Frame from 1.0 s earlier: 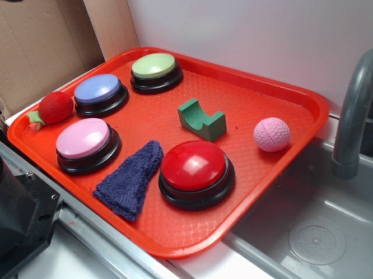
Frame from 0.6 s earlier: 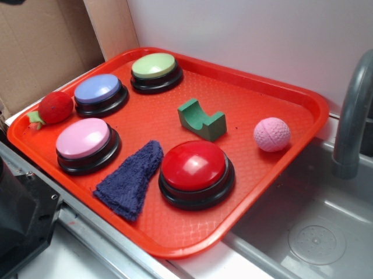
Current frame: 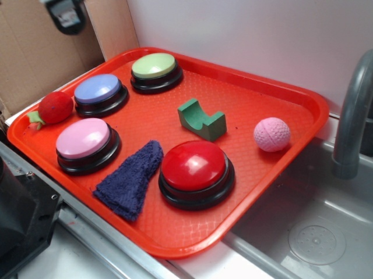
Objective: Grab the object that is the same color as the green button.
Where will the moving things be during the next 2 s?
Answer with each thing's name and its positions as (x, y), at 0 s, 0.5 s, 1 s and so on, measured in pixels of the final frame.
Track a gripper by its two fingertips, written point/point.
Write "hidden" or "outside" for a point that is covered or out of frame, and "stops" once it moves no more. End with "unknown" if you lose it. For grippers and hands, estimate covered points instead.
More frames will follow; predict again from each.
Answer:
robot's right gripper: (80, 3)/(85, 25) (155, 41)/(140, 70) (188, 72)/(168, 100) (209, 101)/(190, 129) (211, 111)/(196, 135)

